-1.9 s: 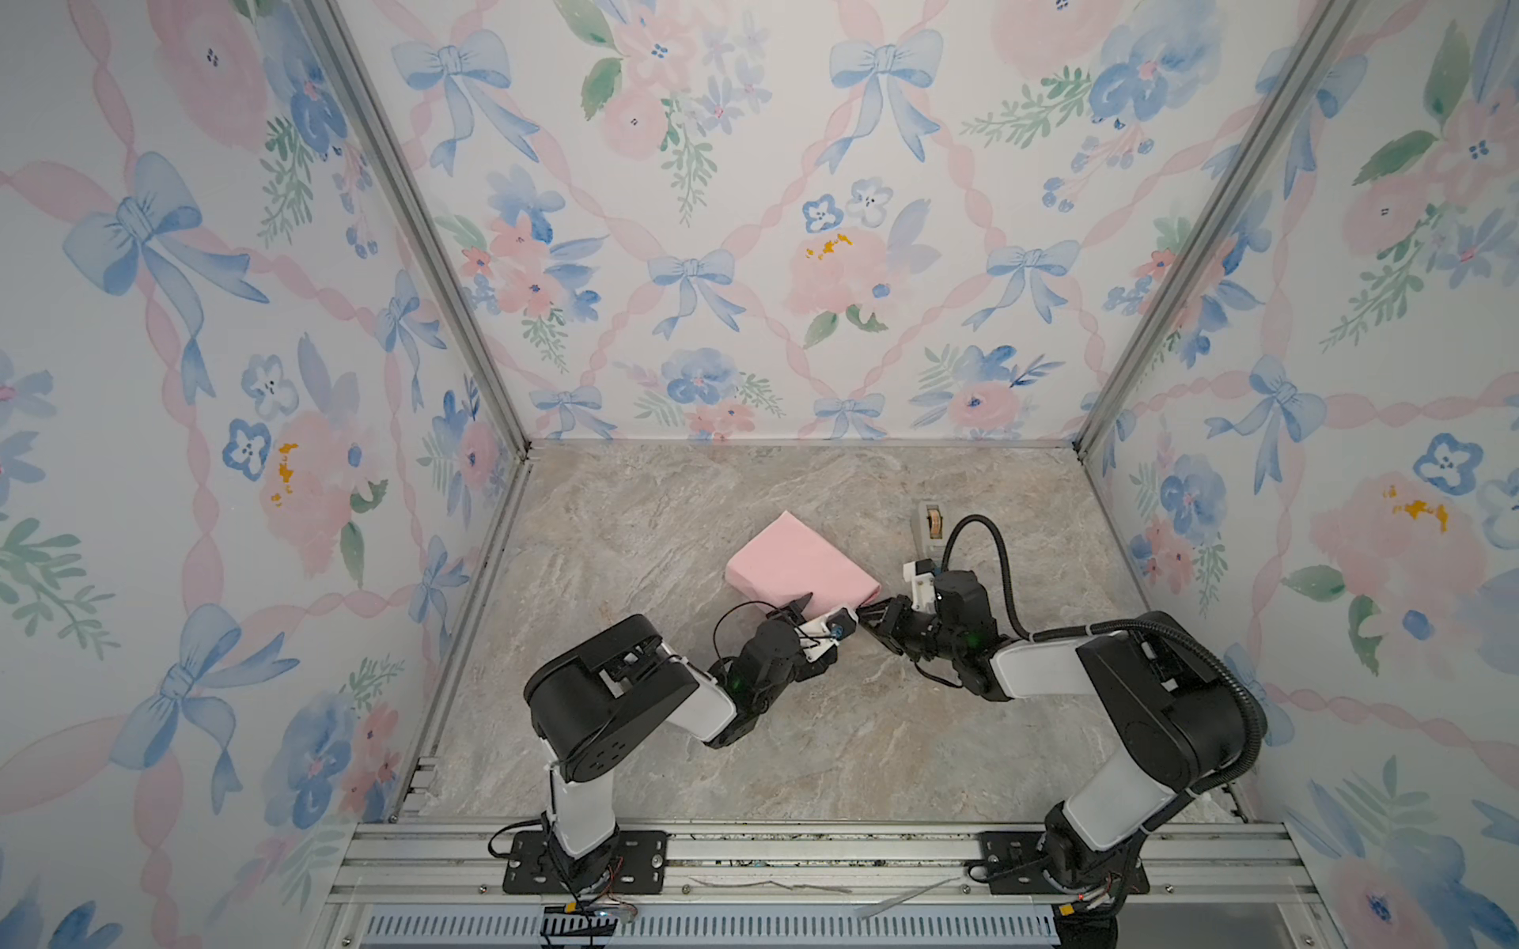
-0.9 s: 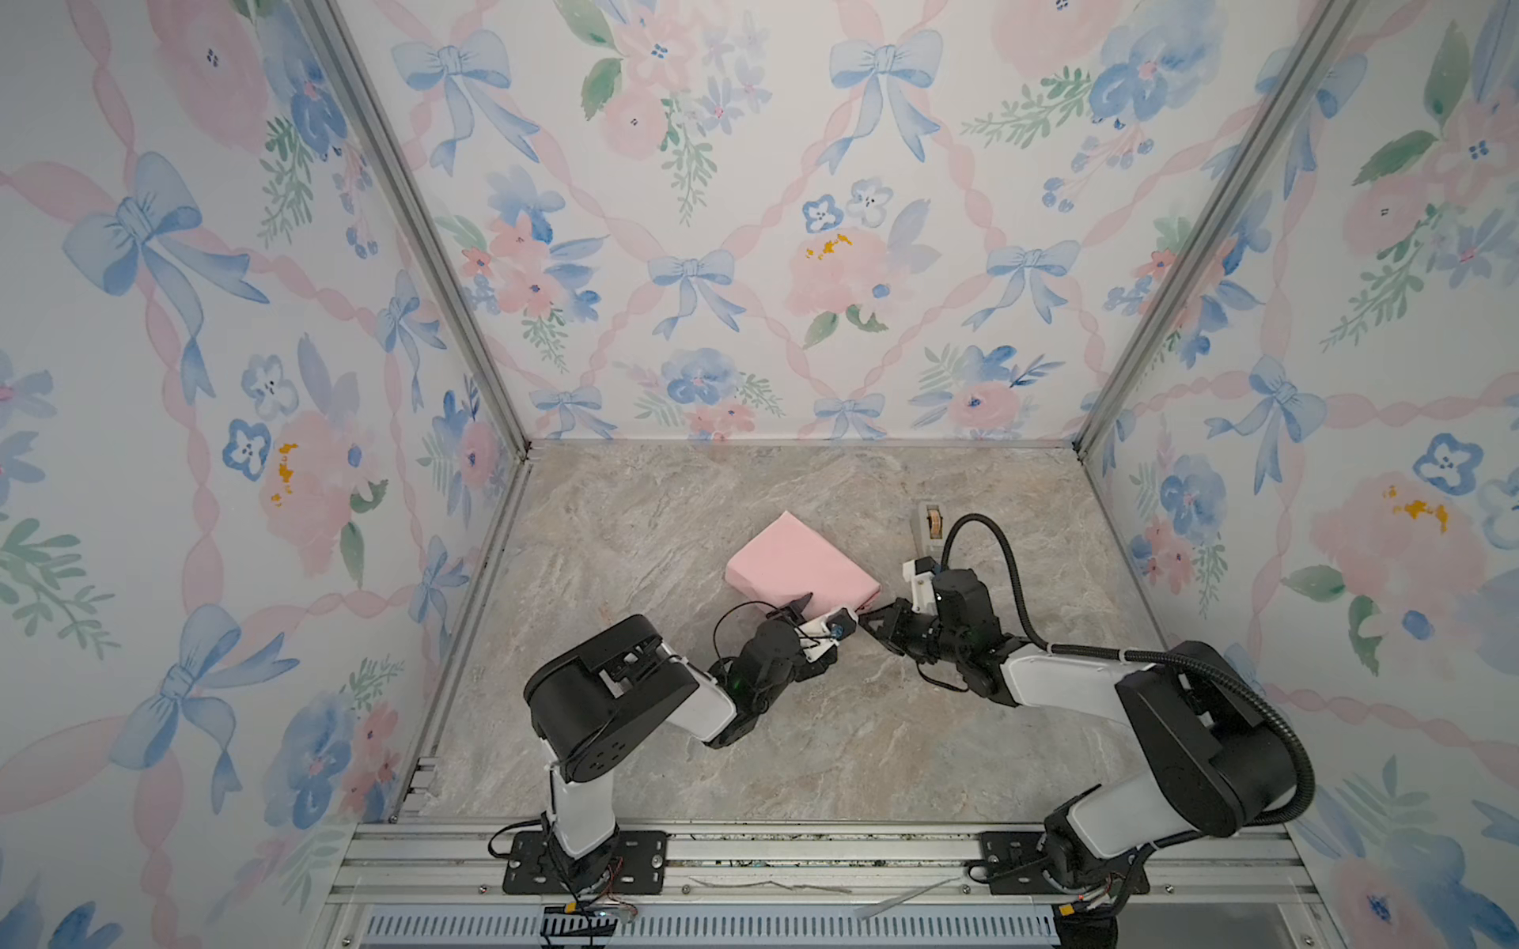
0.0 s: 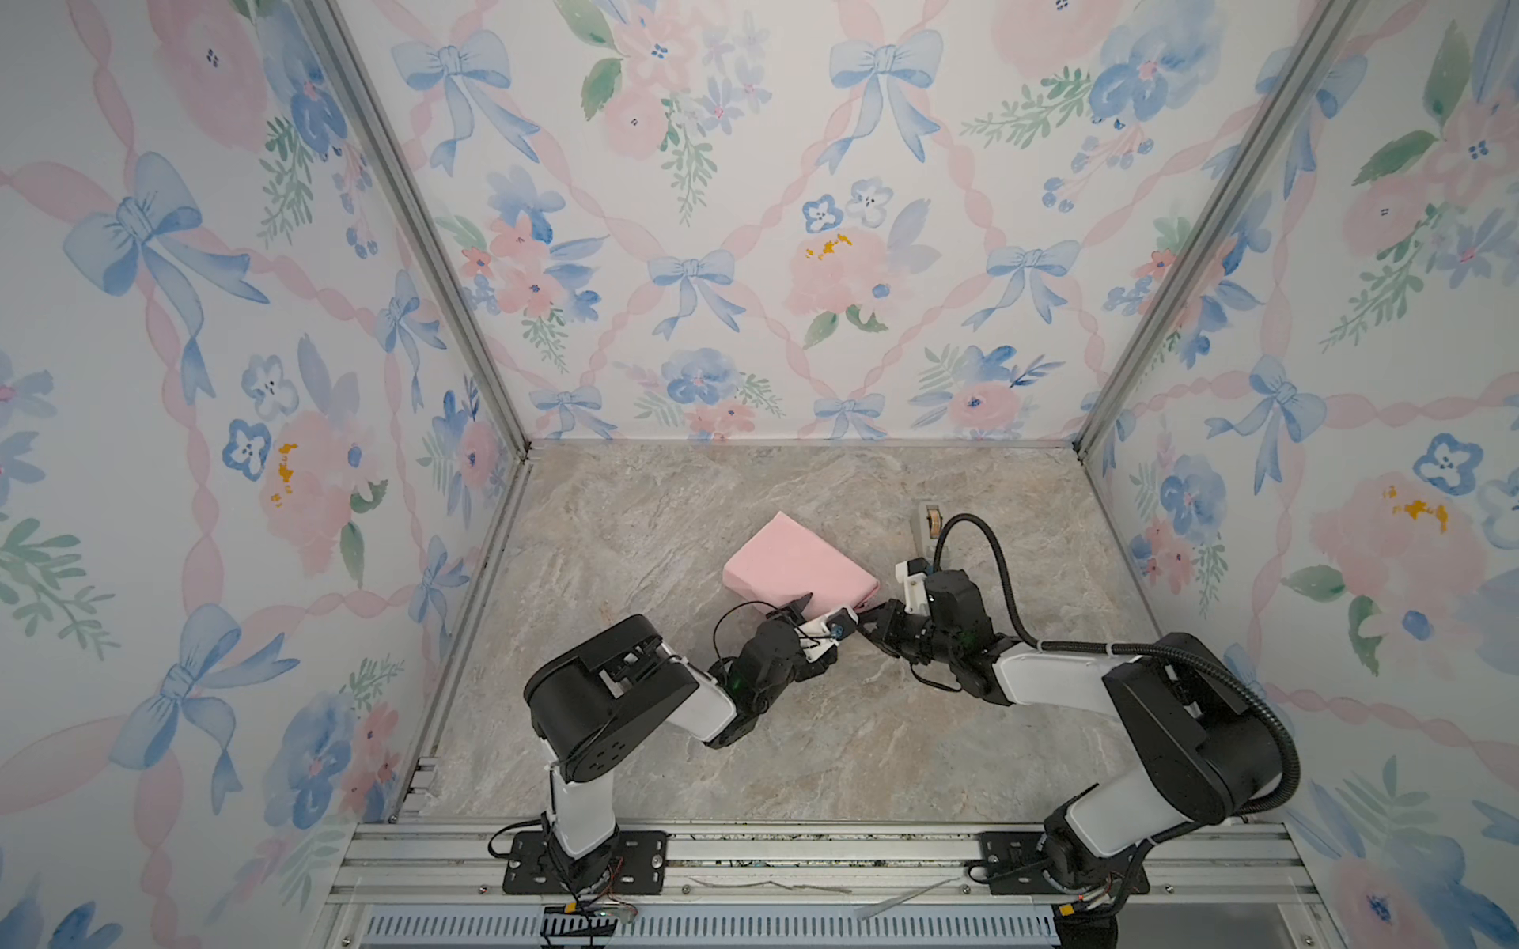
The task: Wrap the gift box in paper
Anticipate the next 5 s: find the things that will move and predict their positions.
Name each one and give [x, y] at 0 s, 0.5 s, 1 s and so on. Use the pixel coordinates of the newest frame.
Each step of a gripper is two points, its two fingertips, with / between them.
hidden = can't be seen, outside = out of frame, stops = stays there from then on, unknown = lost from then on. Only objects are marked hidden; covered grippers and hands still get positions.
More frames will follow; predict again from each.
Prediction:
robot's left gripper: [812, 598]/[835, 631] [812, 598]/[835, 631] [812, 598]/[835, 631] [812, 598]/[835, 630] [818, 593]/[846, 630] [806, 534]/[825, 548] [802, 572]/[815, 580] [806, 571]/[817, 579] [801, 566]/[819, 577] [749, 534]/[788, 539] [710, 584]/[748, 579]
robot's right gripper: [851, 620]/[854, 623] [857, 624]/[858, 625] [850, 613]/[850, 613] [843, 605]/[843, 605] [856, 601]/[860, 604] [867, 615]/[868, 616] [847, 601]/[848, 602] [836, 602]/[837, 603] [832, 595]/[839, 599] [847, 547]/[870, 548] [828, 597]/[850, 599]

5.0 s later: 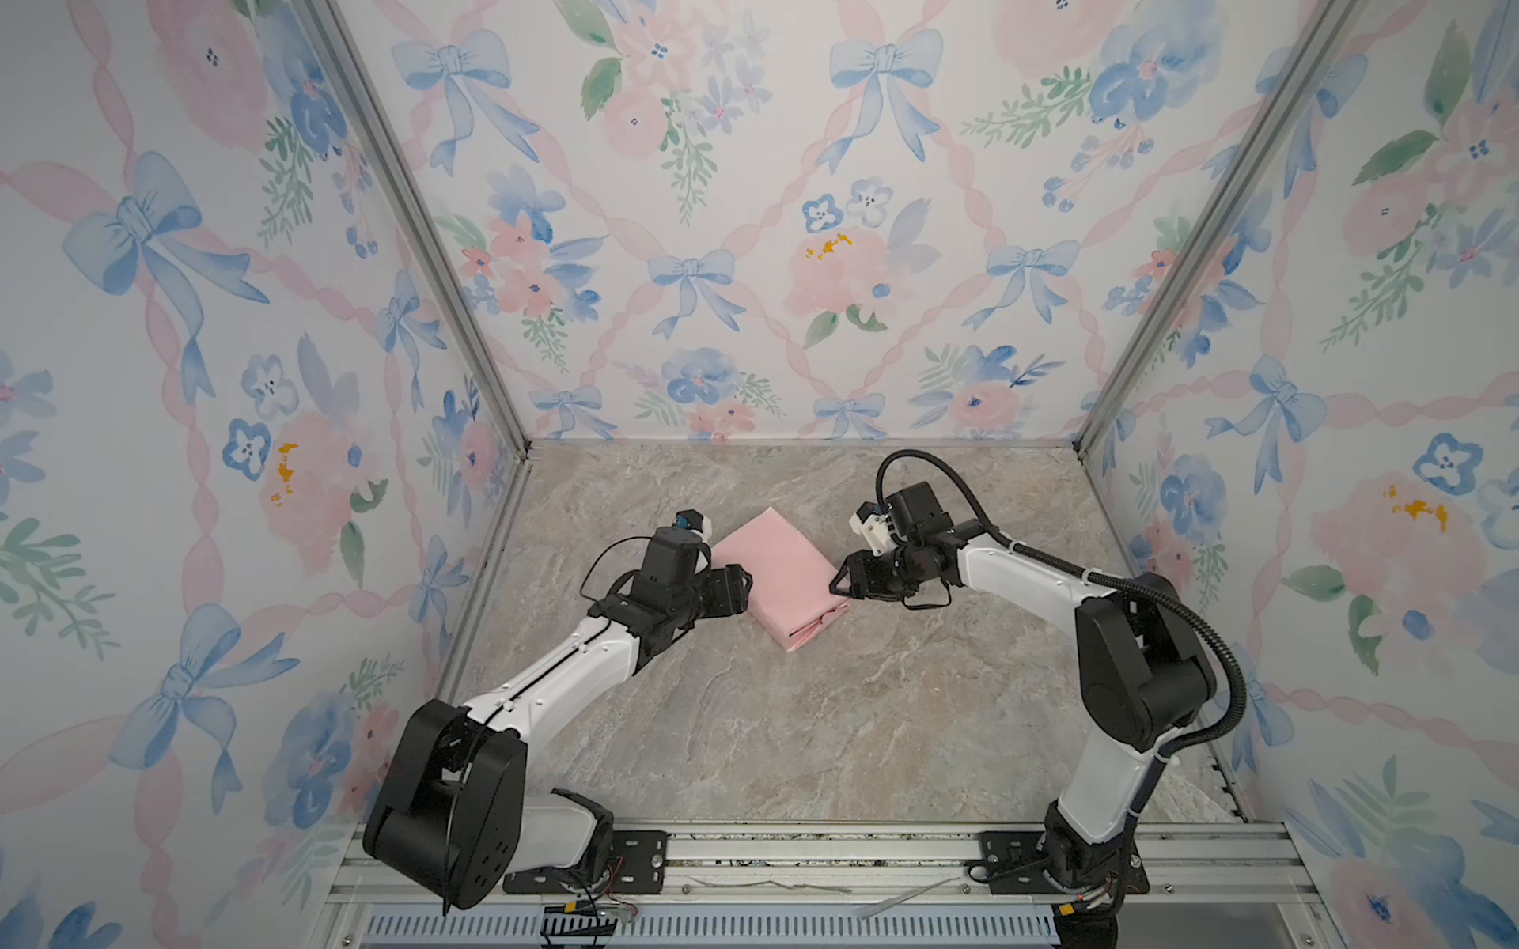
gift box in pink wrapping paper: [778, 577] [781, 588] [781, 588] [783, 588] [786, 587] [796, 590] [797, 590] [799, 585] [815, 571] [824, 579] [833, 588]
robot's left gripper: [711, 584]/[750, 579] [708, 591]/[744, 583] [726, 607]/[755, 596] [740, 602]/[777, 592] [740, 599]/[770, 593] [752, 598]/[789, 595] [736, 593]/[768, 585] [757, 597]/[778, 593] [778, 578]/[798, 580] [789, 587]/[809, 595] [787, 607]/[812, 619]
robot's right gripper: [830, 591]/[852, 592] [835, 607]/[860, 610] [808, 590]/[833, 595] [818, 595]/[848, 603] [809, 593]/[833, 599] [821, 600]/[845, 606] [820, 590]/[847, 597] [820, 590]/[832, 594] [846, 581]/[856, 580] [857, 587]/[868, 584] [858, 619]/[871, 614]

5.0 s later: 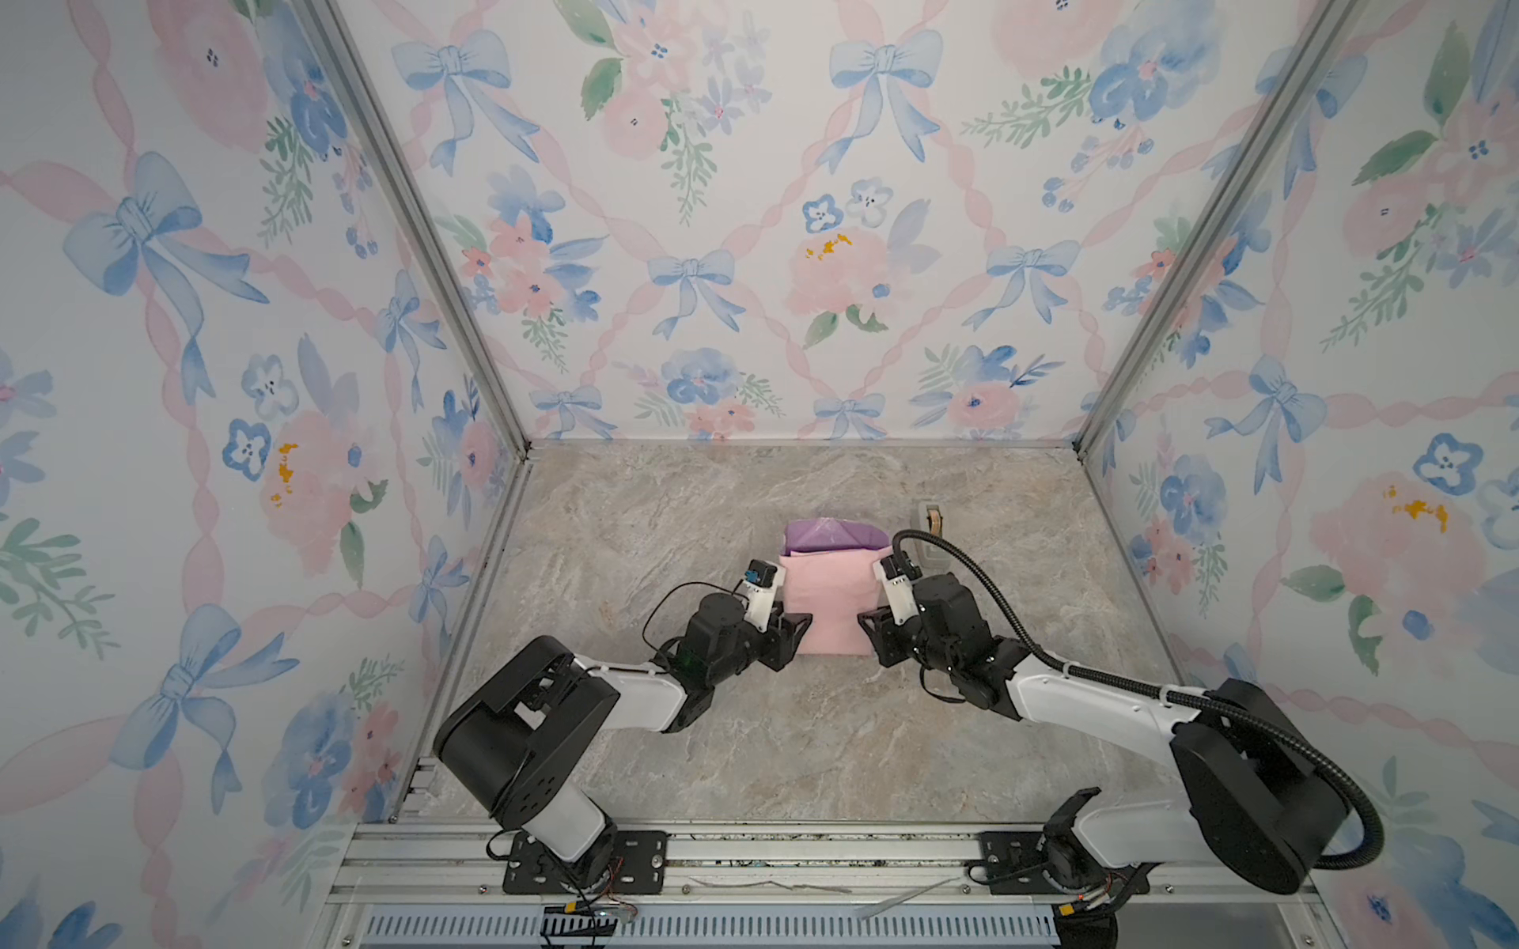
robot's left gripper: [787, 607]/[812, 619] [773, 613]/[805, 629] [781, 592]/[811, 605] [783, 584]/[812, 595] [784, 580]/[812, 589] [783, 581]/[811, 589] [771, 580]/[801, 585] stops
robot's right gripper: [858, 619]/[871, 614] [866, 628]/[895, 616] [848, 601]/[876, 589] [842, 588]/[871, 578] [843, 586]/[873, 577] [849, 581]/[879, 574] [857, 581]/[887, 577] [859, 593]/[891, 590] stops

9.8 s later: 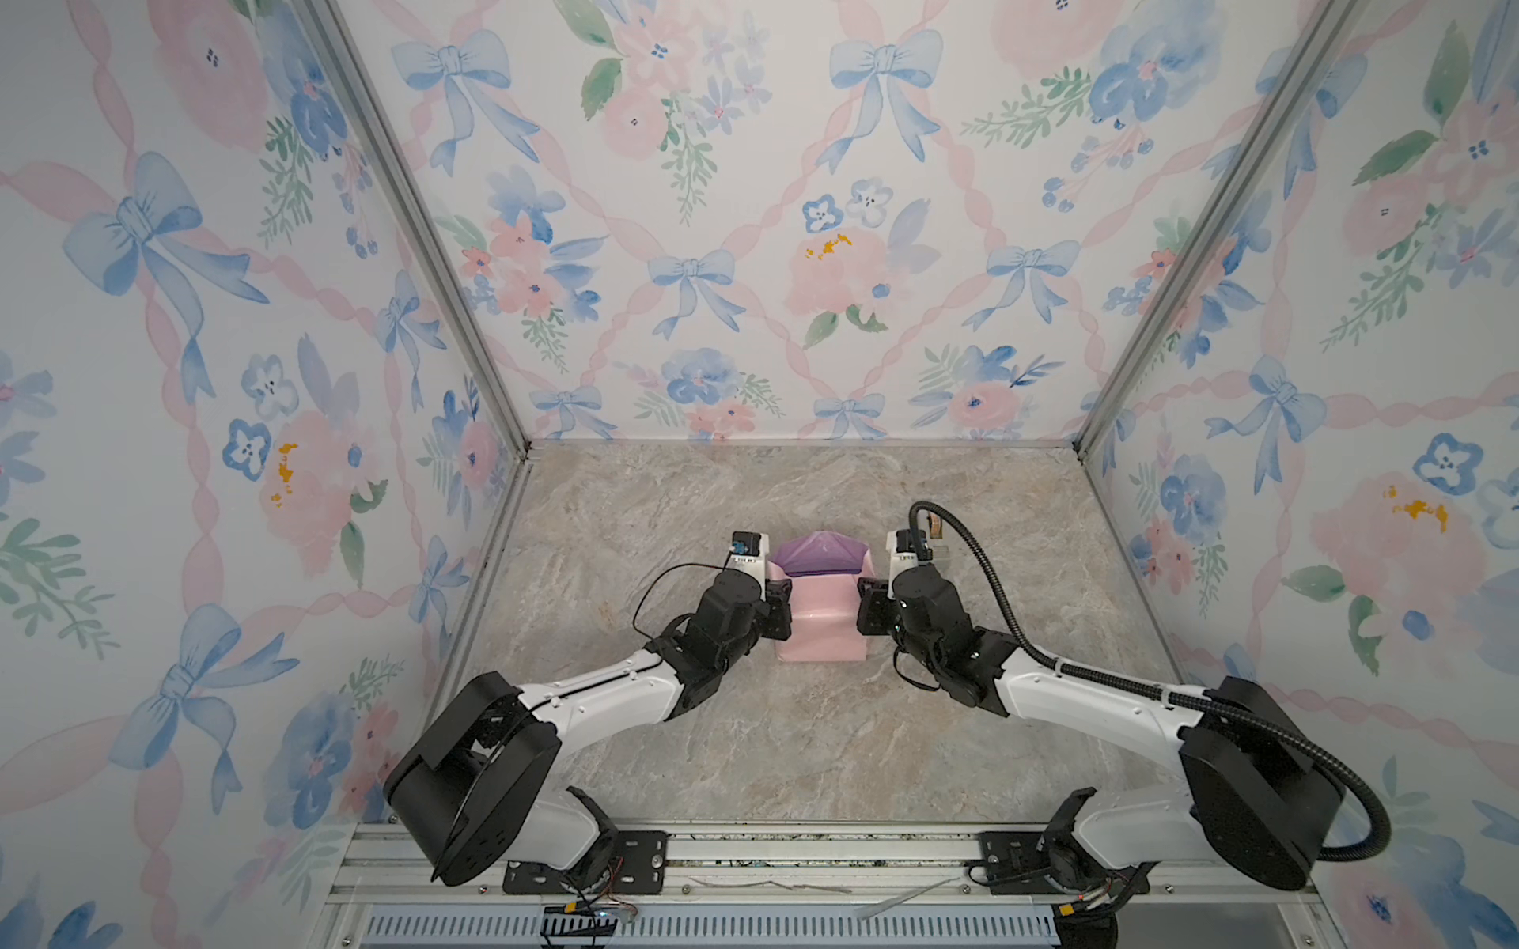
robot's left gripper: [779, 581]/[790, 583] [782, 579]/[783, 579] [783, 578]/[784, 578] [770, 568]/[799, 572] [710, 561]/[745, 559] [733, 592]/[764, 589] [745, 592]/[775, 590] [749, 592]/[779, 590] [756, 587]/[786, 587] stops
robot's right gripper: [859, 583]/[864, 583] [859, 583]/[865, 583] [861, 583]/[865, 583] [852, 590]/[872, 589] [892, 573]/[914, 572] [890, 585]/[913, 587] [868, 585]/[892, 586] [856, 589]/[880, 588] [849, 594]/[875, 592] [851, 586]/[882, 581] [831, 574]/[871, 561]

